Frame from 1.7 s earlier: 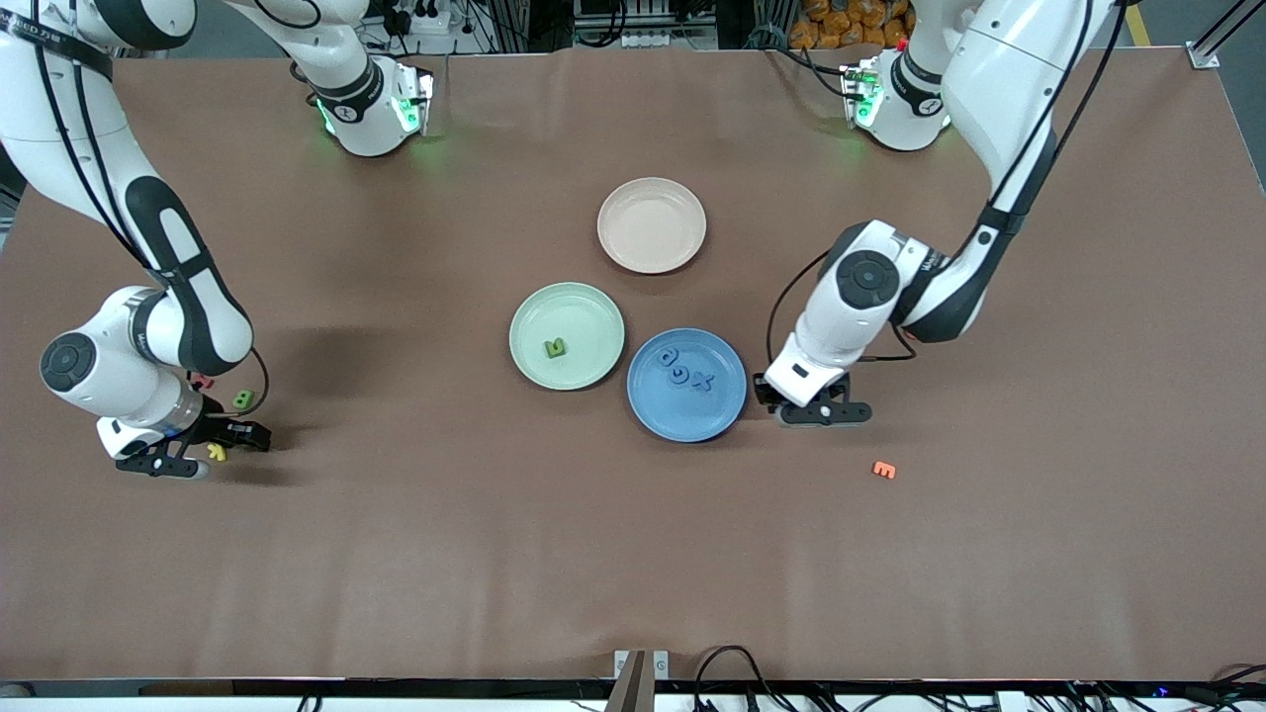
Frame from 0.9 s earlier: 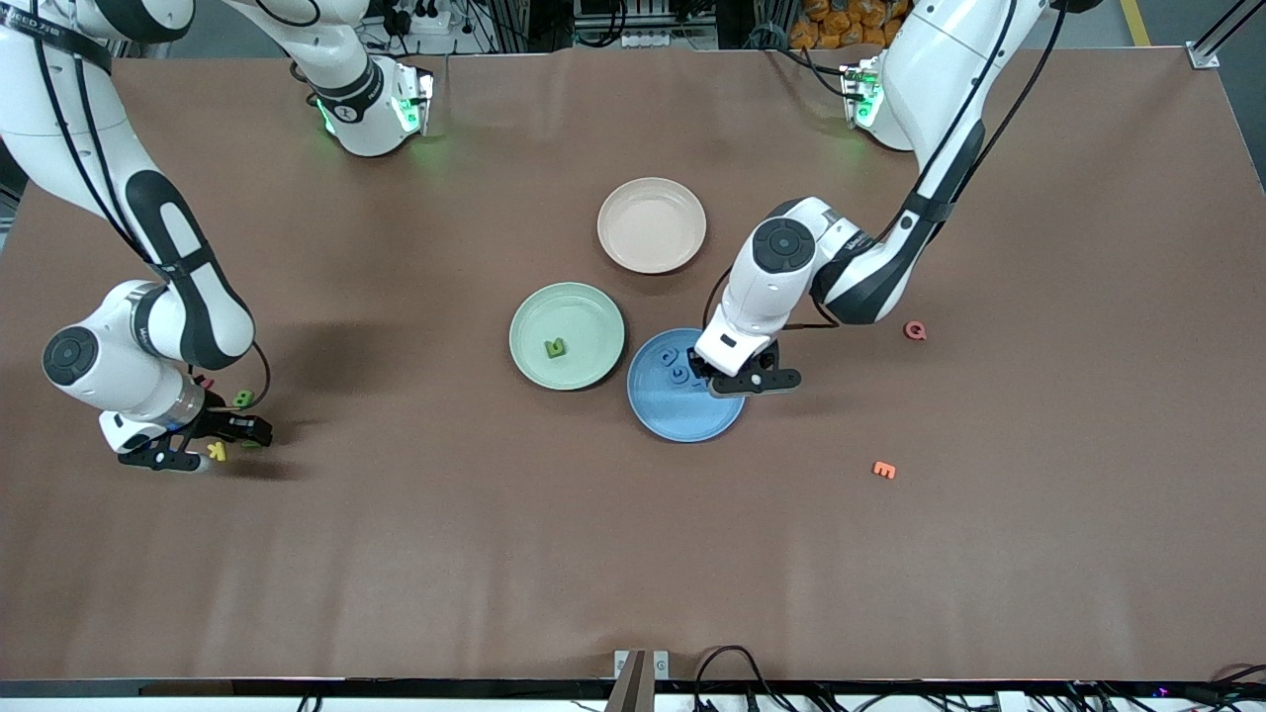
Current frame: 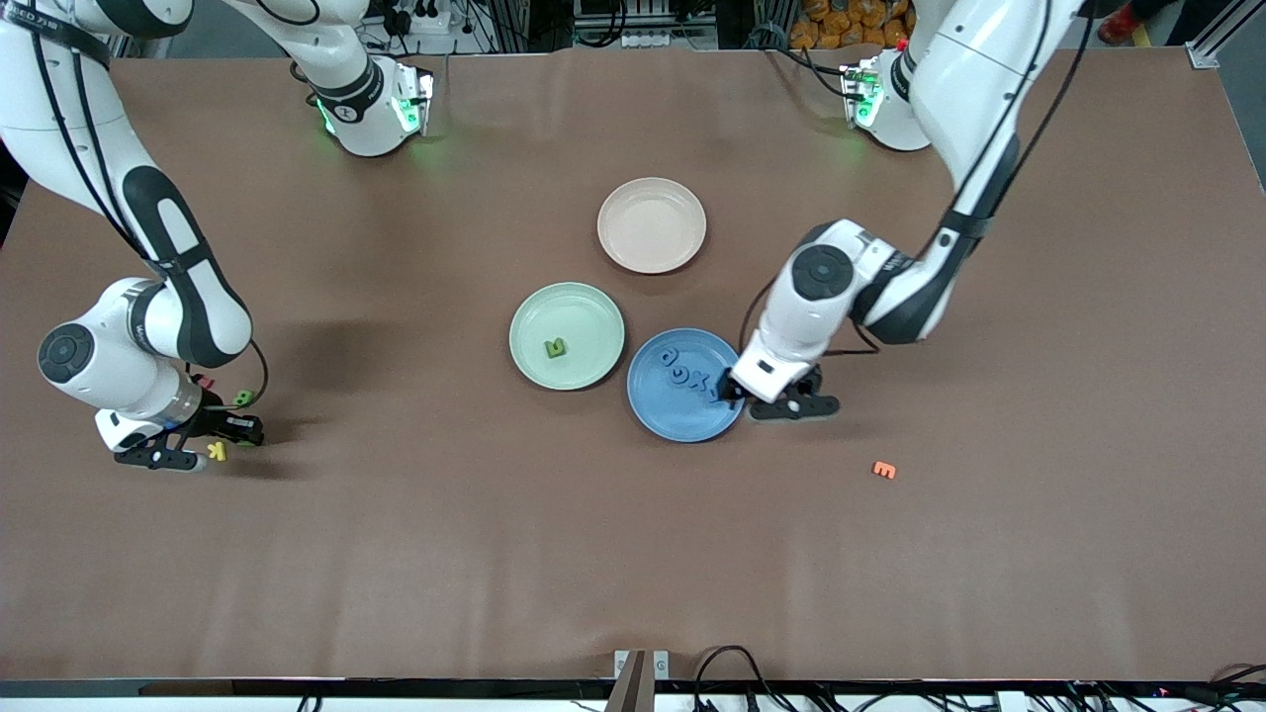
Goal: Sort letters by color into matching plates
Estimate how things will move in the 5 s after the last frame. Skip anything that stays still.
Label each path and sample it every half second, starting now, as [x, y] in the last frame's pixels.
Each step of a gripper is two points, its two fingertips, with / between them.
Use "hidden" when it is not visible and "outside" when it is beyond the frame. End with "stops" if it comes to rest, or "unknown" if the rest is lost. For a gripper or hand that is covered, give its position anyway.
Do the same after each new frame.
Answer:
green letter: [249, 443] [282, 447] [315, 450] [364, 449] hidden hidden hidden hidden [580, 370] stops
robot's left gripper: [733, 405]/[786, 401] [795, 427]/[852, 429] [820, 447]/[880, 449] [869, 445]/[933, 453] [923, 430]/[990, 444] [982, 429]/[1054, 439] [1025, 414]/[1101, 419] [1059, 393]/[1138, 397] [1104, 340]/[1191, 344] [1132, 286]/[1221, 287] [1080, 269]/[1162, 274]
robot's right gripper: [240, 438]/[259, 440] [256, 449]/[275, 449] [292, 456]/[311, 454] [348, 453]/[368, 448] [436, 435]/[456, 428] [513, 404]/[531, 395] [551, 375]/[569, 364] [562, 365]/[584, 352] [542, 373]/[588, 347] [456, 409]/[508, 389] [356, 434]/[409, 416]

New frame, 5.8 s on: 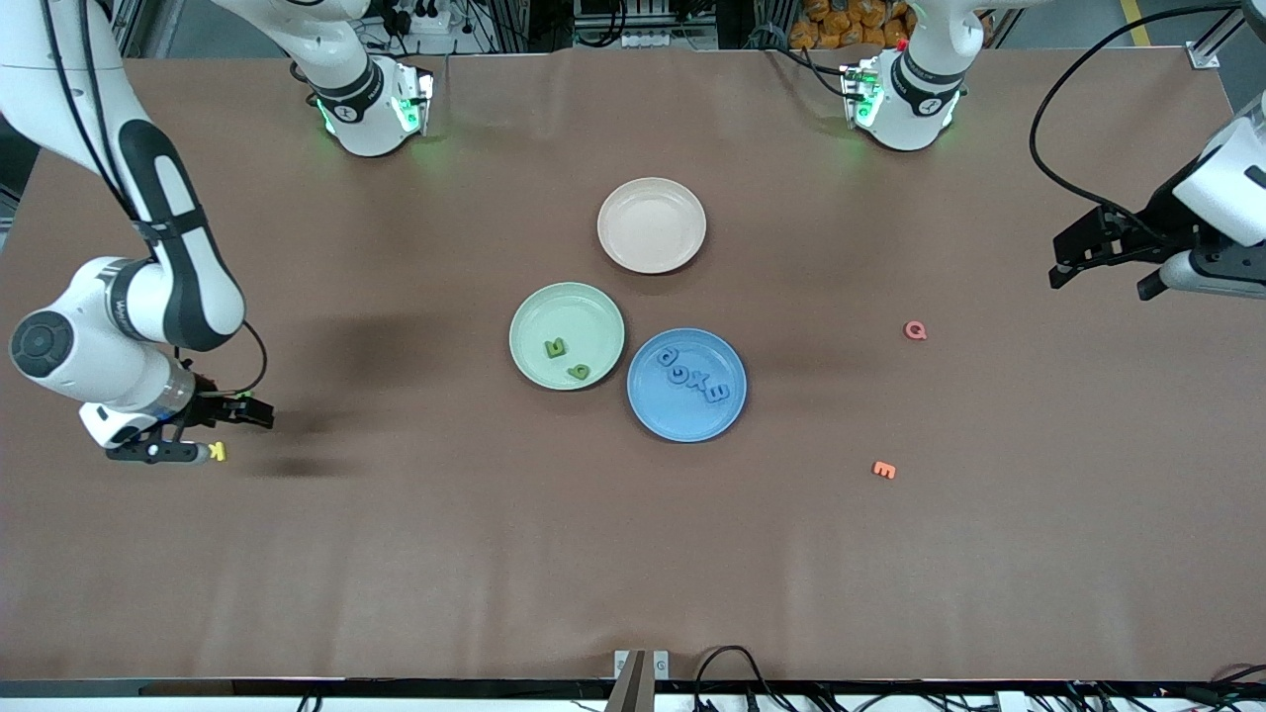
green letter B: [243, 398] [243, 398] [243, 398] [243, 398] [243, 398] [243, 398] [242, 400] [239, 403] [264, 409] [306, 417] [346, 419]
robot's right gripper: [217, 422]/[269, 423] [199, 413]/[246, 421] [213, 413]/[258, 421] [218, 405]/[263, 413] [217, 392]/[262, 401] [220, 392]/[263, 401] [232, 398]/[250, 402] [232, 399]/[247, 401] [239, 409]/[253, 410] [289, 424]/[303, 423] [377, 418]/[392, 416]

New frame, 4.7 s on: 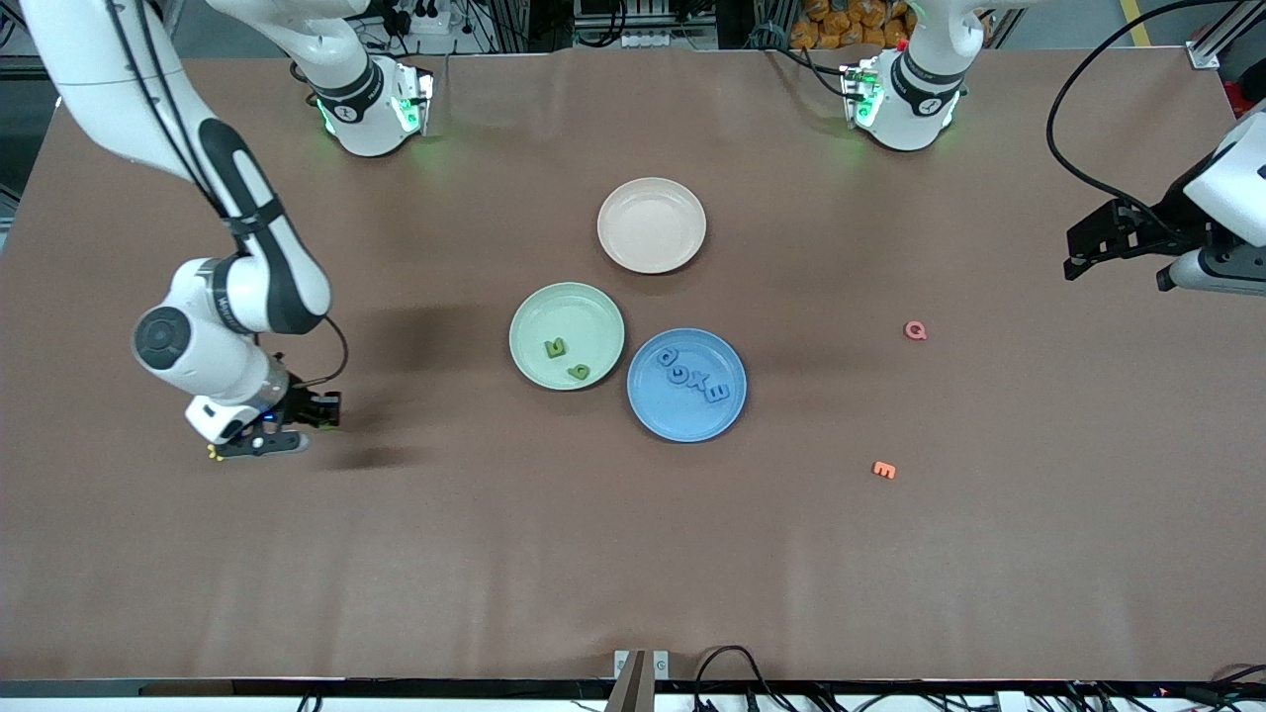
green letter B: [324, 421] hidden hidden hidden hidden [566, 362] stops
robot's right gripper: [322, 422]/[337, 421] [419, 409]/[434, 406] [514, 369]/[529, 364] [547, 353]/[562, 348] [532, 360]/[579, 346] [488, 389]/[540, 378] [380, 422]/[435, 410] [267, 436]/[322, 429] [221, 437]/[277, 434] [193, 436]/[253, 434] [146, 397]/[212, 394]

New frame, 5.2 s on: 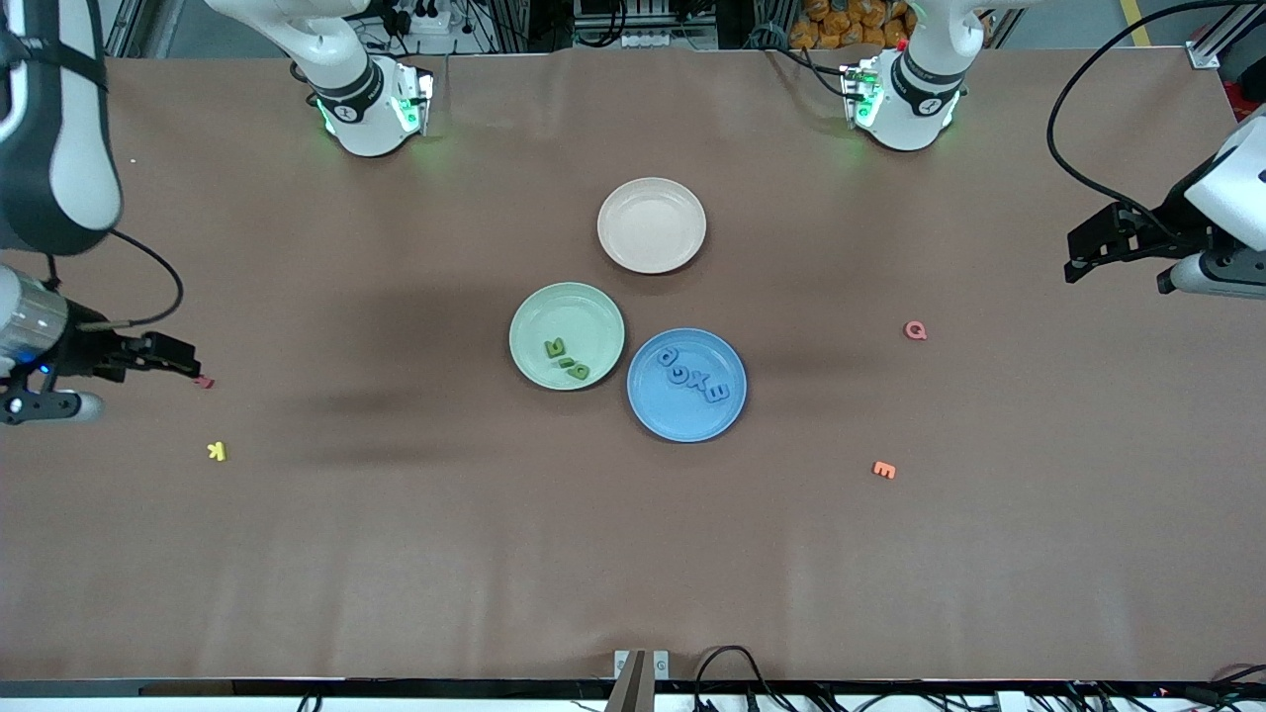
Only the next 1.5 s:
robot's right gripper: [128, 376]/[196, 372] [91, 345]/[166, 338] [76, 302]/[157, 296] [70, 257]/[152, 249]

